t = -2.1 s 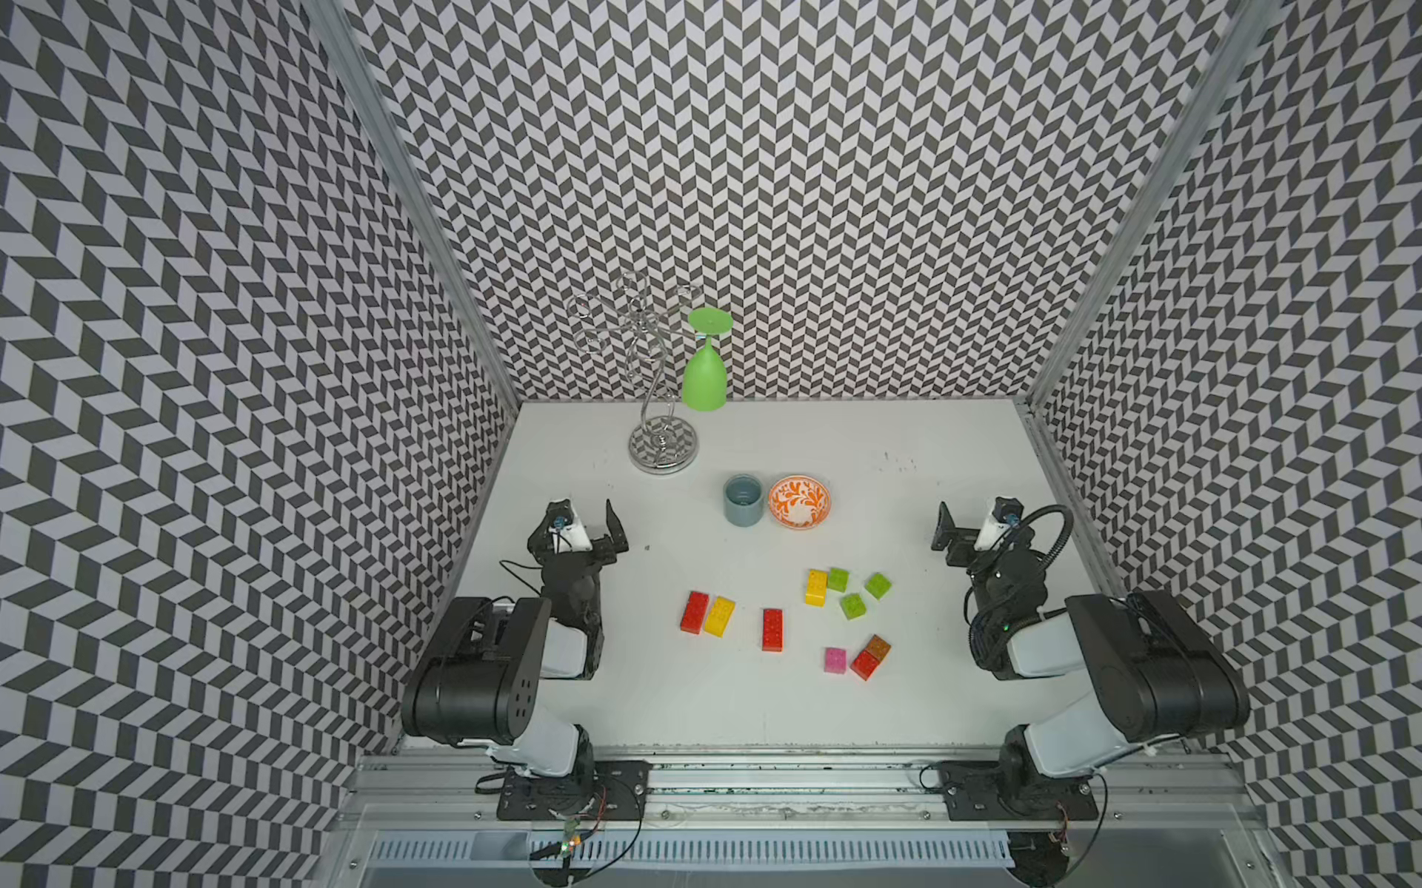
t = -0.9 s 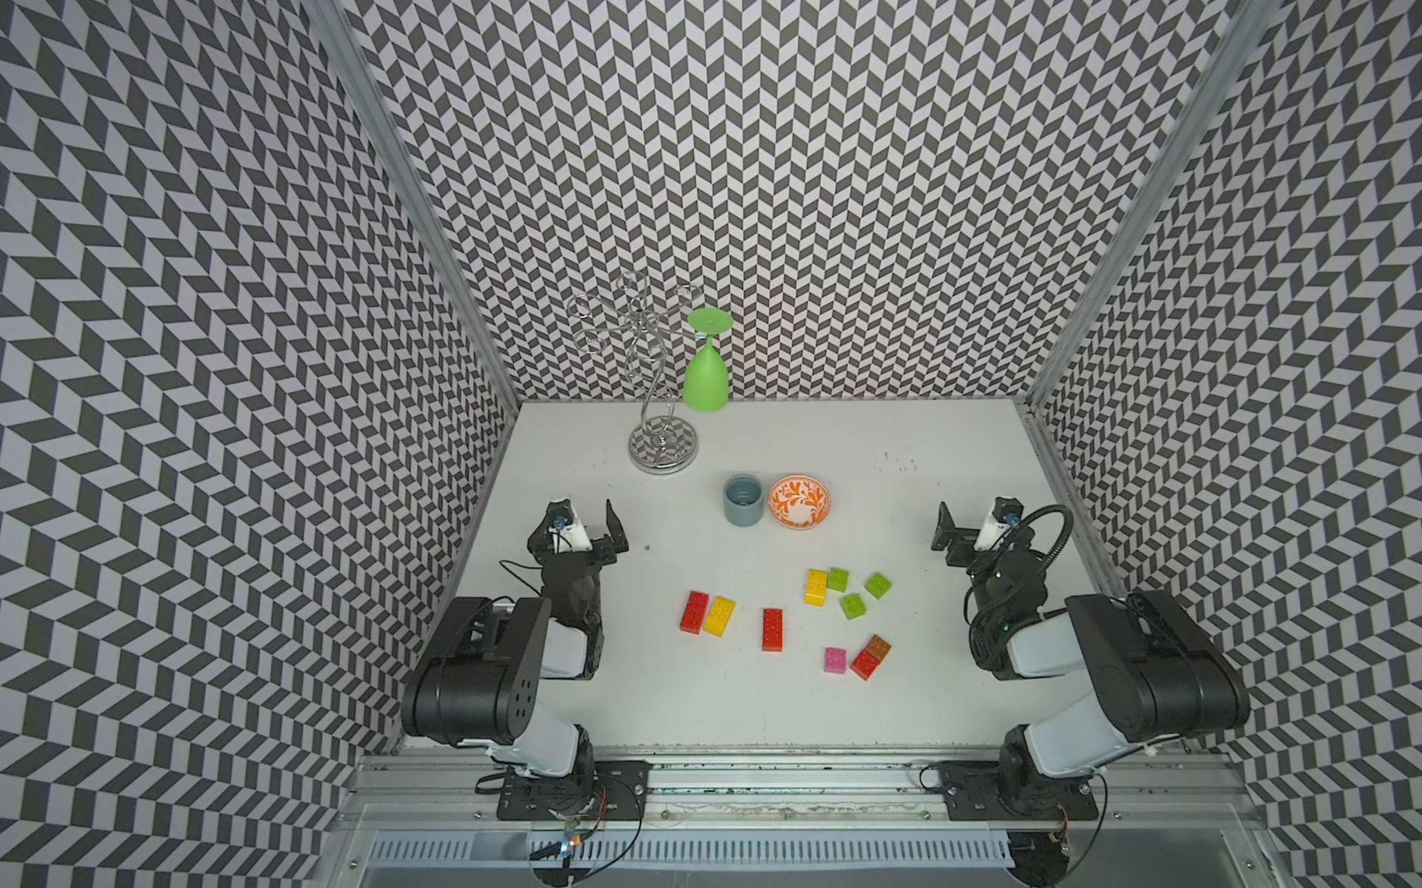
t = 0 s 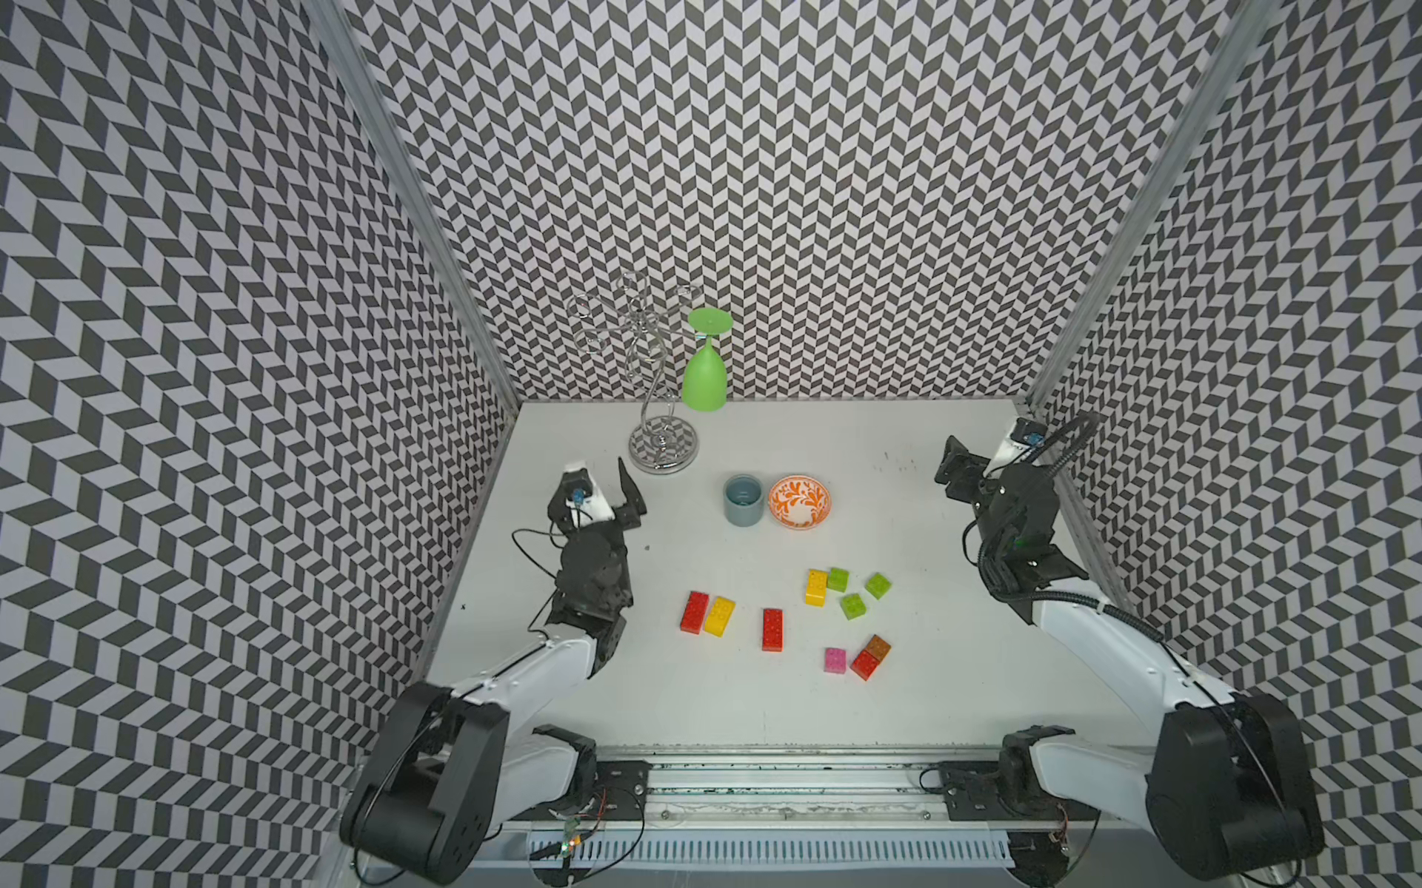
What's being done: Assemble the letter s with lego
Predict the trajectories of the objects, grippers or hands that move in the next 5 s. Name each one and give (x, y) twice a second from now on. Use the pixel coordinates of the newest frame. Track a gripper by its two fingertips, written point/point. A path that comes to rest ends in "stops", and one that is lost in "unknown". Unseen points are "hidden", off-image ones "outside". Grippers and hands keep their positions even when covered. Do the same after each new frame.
long red lego brick: (771, 628) (771, 628) (771, 628) (771, 628) (771, 628) (771, 628) hidden hidden hidden hidden (764, 591)
left gripper: (564, 468)/(620, 457) (596, 434)/(652, 431) (743, 606)/(768, 607) (753, 635)/(790, 638) (756, 641)/(787, 644) (765, 623)/(787, 621) (769, 605)/(782, 591) (760, 613)/(760, 593) (758, 608)/(760, 586) (758, 604)/(756, 578) (737, 575)/(732, 551)
right gripper: (951, 435)/(1000, 442) (910, 454)/(935, 460) (897, 499)/(916, 492) (895, 524)/(910, 516) (893, 527)/(909, 518) (895, 529)/(911, 521) (898, 530)/(920, 523) (898, 528)/(935, 519) (893, 528)/(933, 517) (886, 530)/(922, 521) (832, 566)/(858, 559)

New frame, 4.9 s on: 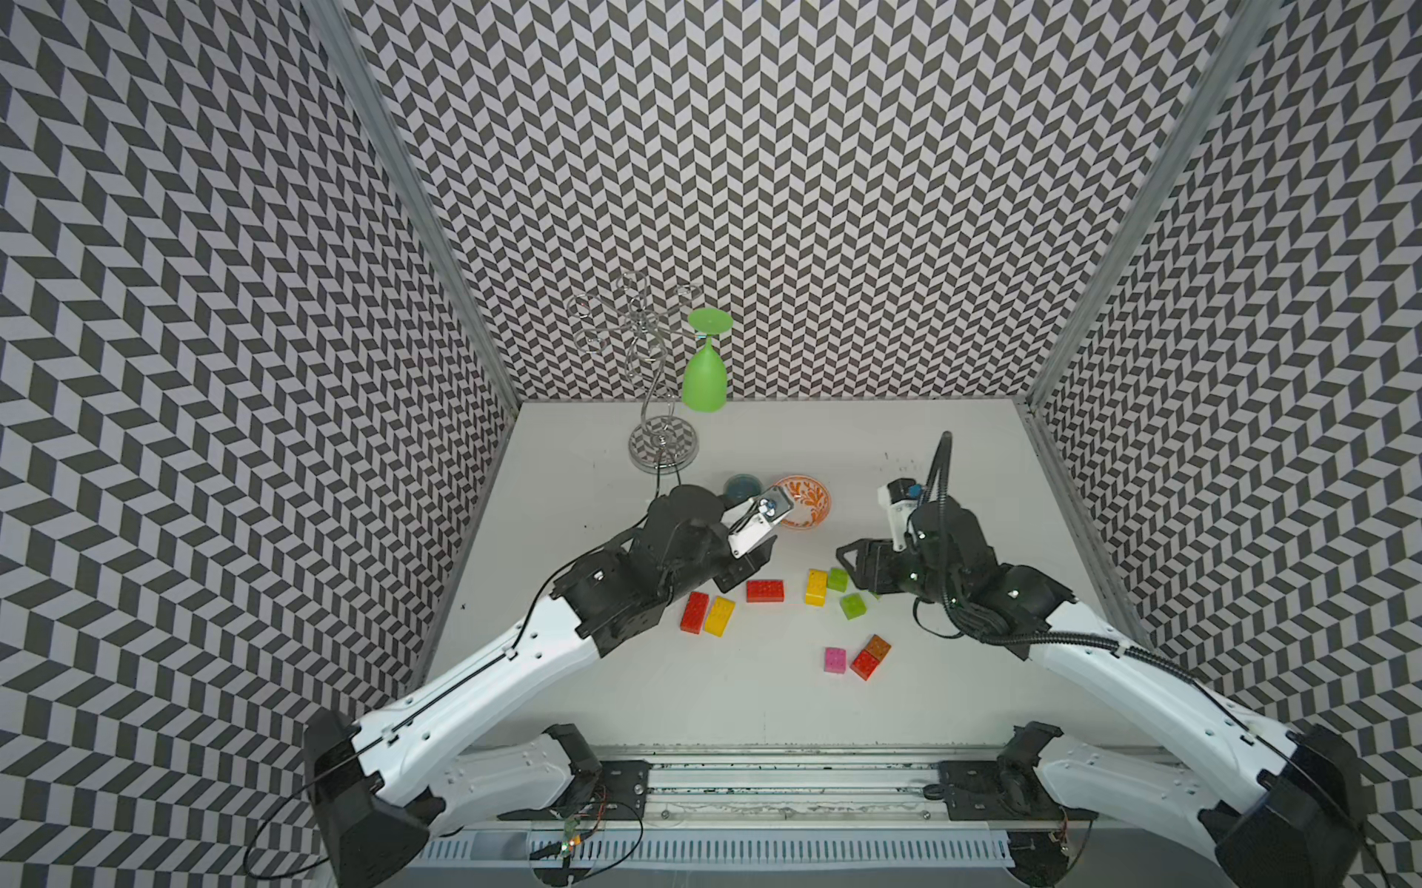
left gripper: (744, 577)/(733, 553) (691, 559)/(724, 539) (685, 563)/(720, 549) (683, 562)/(718, 549) (681, 562)/(717, 548) (680, 562)/(716, 548) (665, 552)/(701, 539) (635, 533)/(671, 522) stops
right gripper: (838, 553)/(862, 544) (798, 653)/(833, 657) (802, 655)/(845, 663) (809, 658)/(850, 665) (813, 661)/(849, 666) (817, 663)/(847, 666) (799, 641)/(826, 643) (758, 594)/(785, 597) stops

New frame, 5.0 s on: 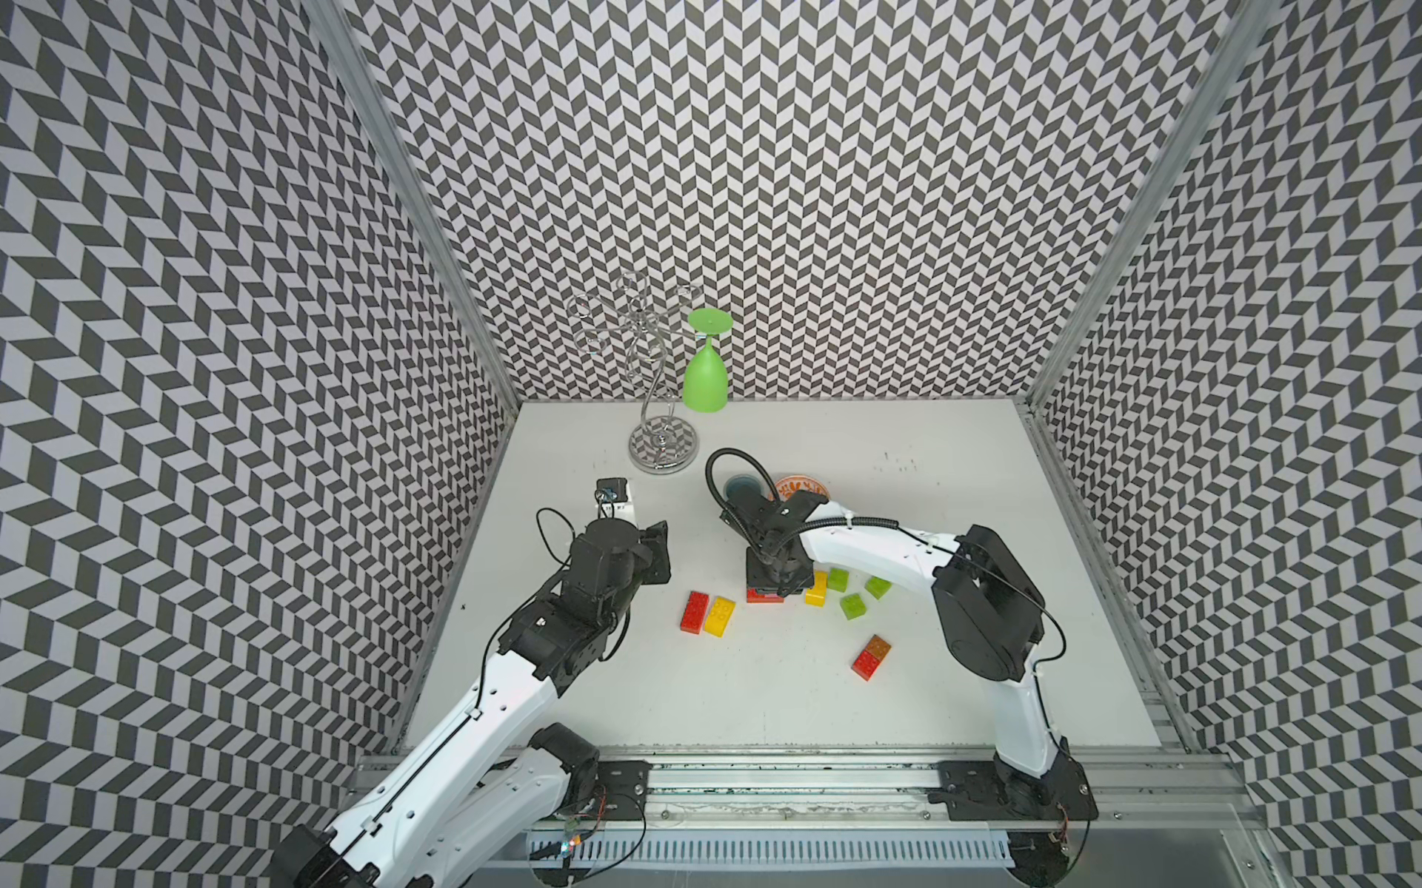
left gripper: (633, 531)/(667, 522) (633, 531)/(667, 524) (633, 531)/(667, 524) (633, 531)/(664, 524) (633, 531)/(664, 524) (634, 531)/(667, 525) (635, 533)/(669, 527) (635, 535)/(671, 528) (641, 539)/(675, 533) (654, 547)/(685, 540) (678, 566)/(700, 557)
right gripper: (760, 588)/(787, 591) (762, 588)/(788, 591) (762, 588)/(789, 591) (760, 588)/(789, 591) (762, 579)/(802, 584) (830, 638)/(876, 659) (837, 654)/(886, 682) (842, 657)/(886, 684) (838, 658)/(866, 674) (810, 655)/(837, 665) (773, 653)/(800, 655)

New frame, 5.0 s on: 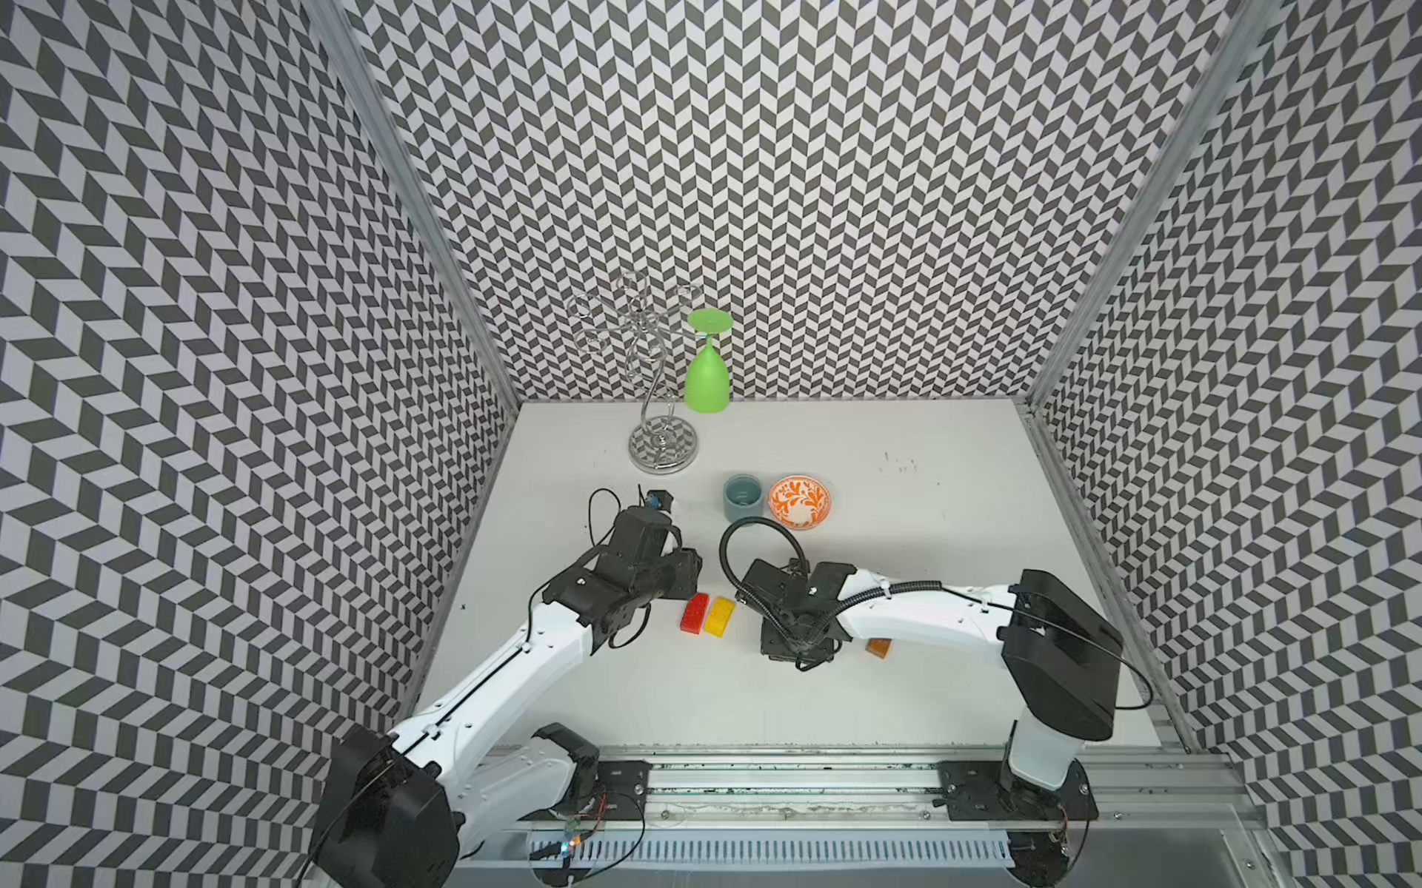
brown lego brick: (878, 644) (878, 644) (878, 644) (878, 644) (878, 644) (878, 644) (878, 644) (878, 644) hidden (764, 626) (765, 633)
left gripper: (678, 566)/(700, 557) (676, 573)/(694, 564) (678, 573)/(696, 564) (680, 573)/(697, 564) (680, 573)/(698, 564) (680, 573)/(698, 564) (680, 573)/(698, 564) (674, 566)/(691, 560) (646, 535)/(660, 541) stops
right gripper: (773, 653)/(800, 655) (758, 645)/(787, 647) (780, 640)/(815, 647) (843, 632)/(888, 648) (860, 635)/(907, 655) (862, 638)/(901, 654) (865, 639)/(895, 652) (852, 635)/(879, 645) (781, 615)/(807, 620) (751, 625)/(780, 630) (751, 631)/(780, 635)

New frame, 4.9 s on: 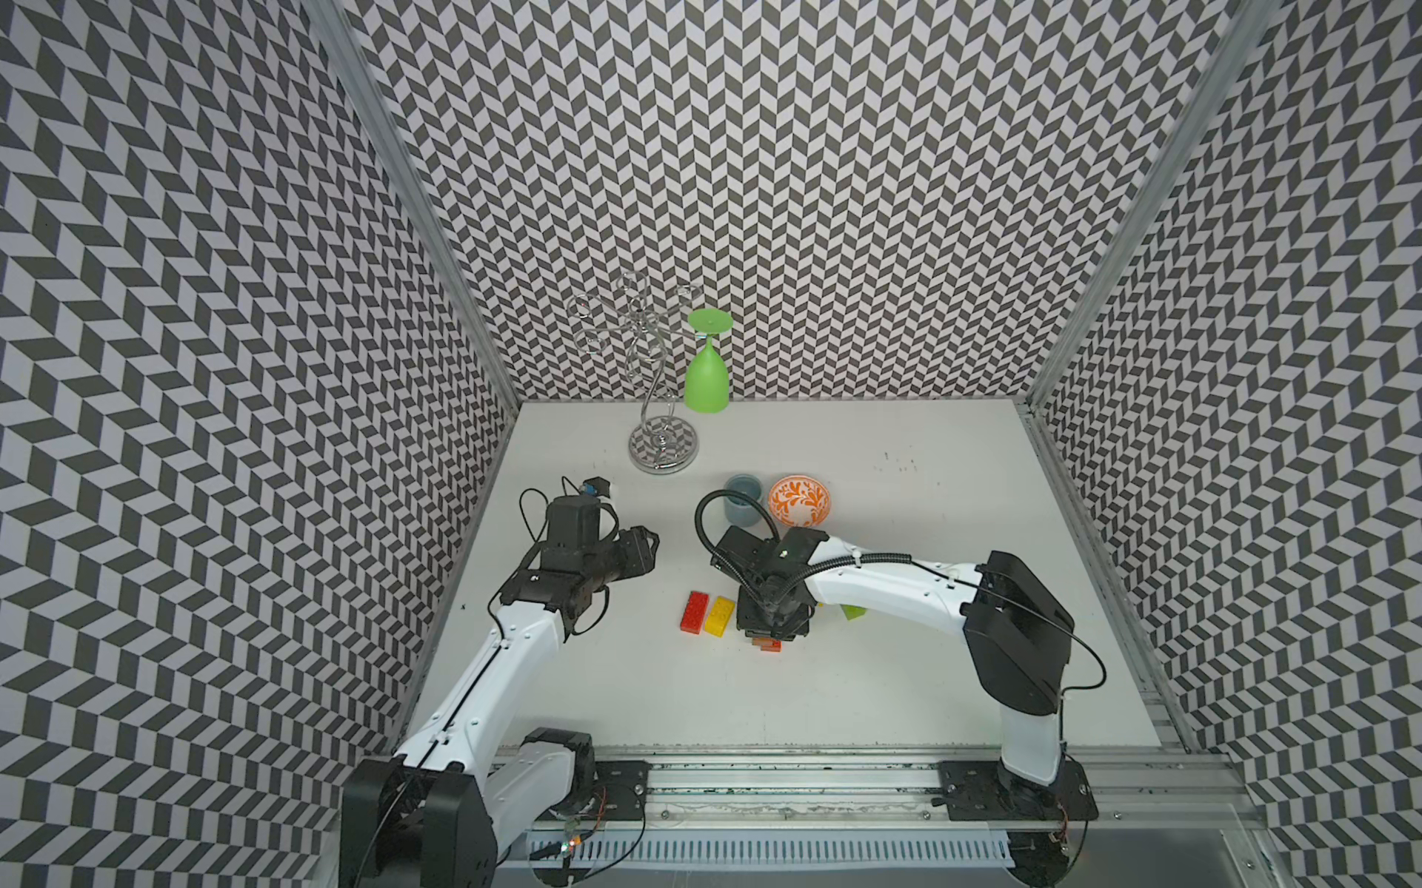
right gripper: (751, 630)/(780, 635) (753, 633)/(780, 637) (752, 635)/(780, 639) (751, 637)/(780, 641) (749, 639)/(778, 642) (742, 627)/(781, 624) (756, 638)/(783, 623) (776, 655)/(784, 627) stops

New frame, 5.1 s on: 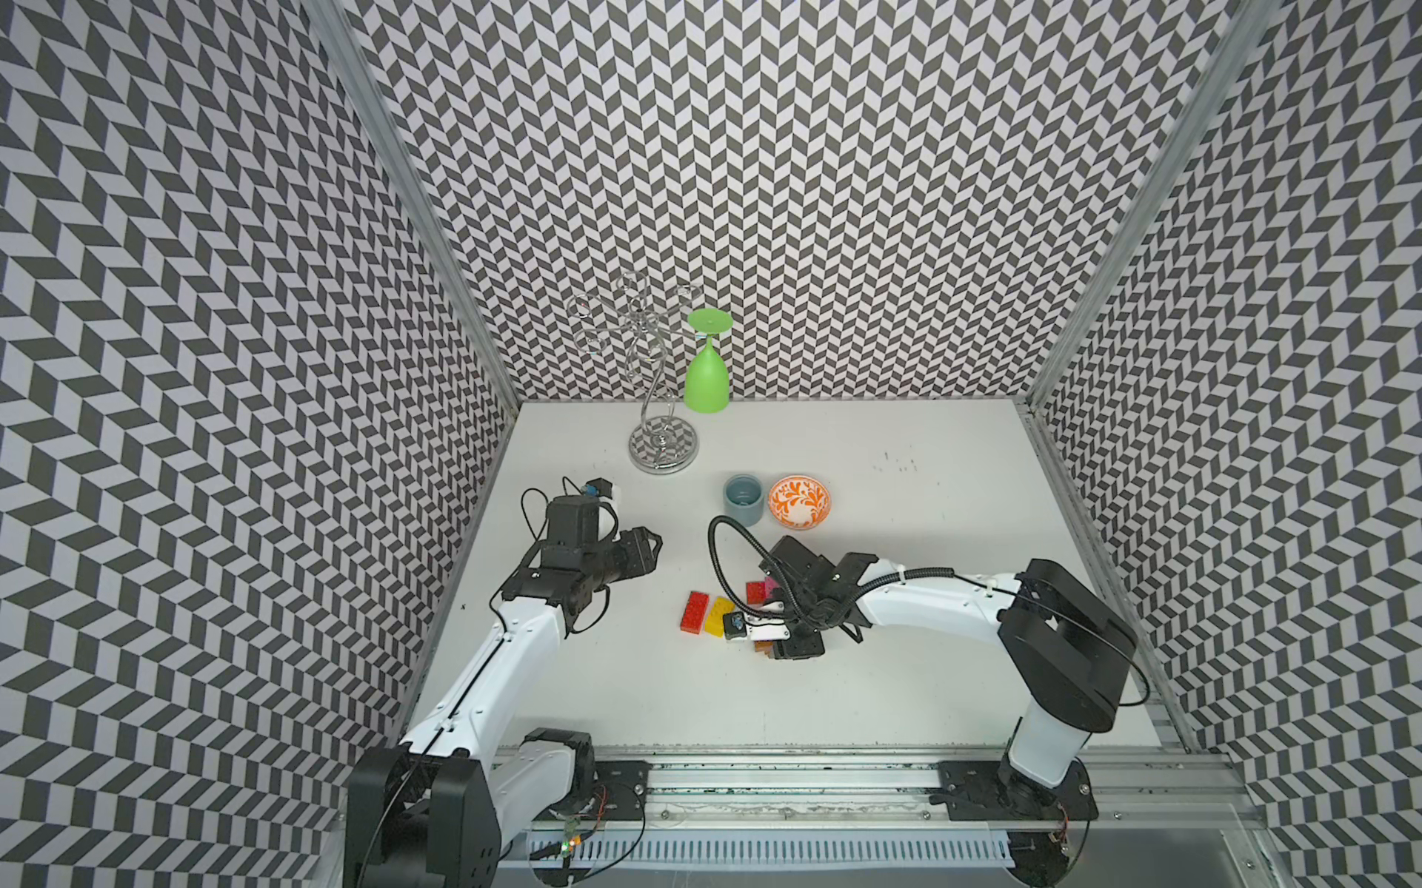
small red lego brick: (773, 639) (773, 639) (773, 639) (773, 639) (767, 621) (760, 584) stops
brown lego brick: (762, 639) (762, 639) (762, 639) (762, 639) (756, 619) (749, 579) (756, 570) (759, 577) stops
right gripper: (775, 655)/(775, 628) (778, 653)/(778, 628) (778, 653)/(778, 628) (778, 650)/(778, 628) (774, 631)/(774, 609) (770, 593)/(770, 571) stops

